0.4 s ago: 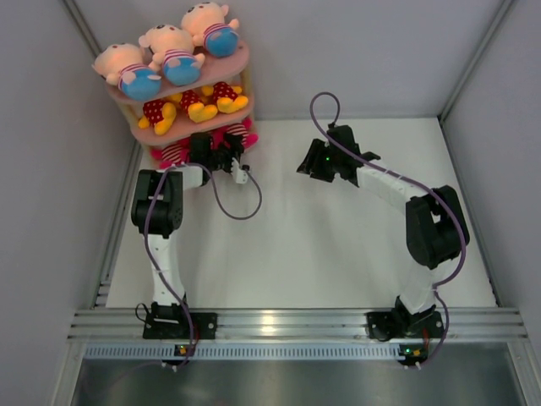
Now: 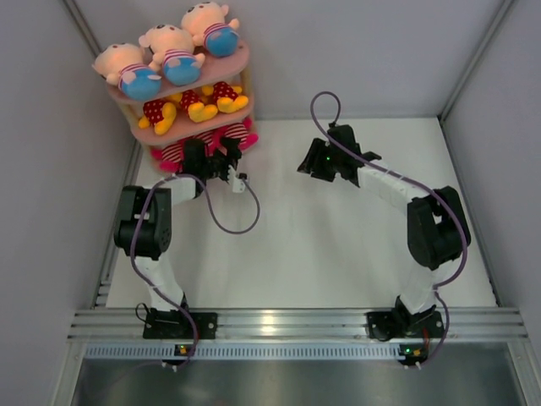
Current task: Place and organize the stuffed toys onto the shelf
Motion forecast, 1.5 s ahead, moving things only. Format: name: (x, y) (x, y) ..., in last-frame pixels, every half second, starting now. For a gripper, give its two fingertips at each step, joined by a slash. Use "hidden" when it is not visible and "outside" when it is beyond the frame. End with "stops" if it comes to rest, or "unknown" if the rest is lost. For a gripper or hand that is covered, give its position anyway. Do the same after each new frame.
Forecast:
robot's left gripper: (242, 141)/(239, 162) (211, 169)/(224, 193) (137, 249)/(167, 256) (136, 251)/(165, 256)
robot's right gripper: (299, 170)/(312, 175) (339, 177)/(353, 182) (402, 191)/(431, 203) (400, 200)/(430, 214)

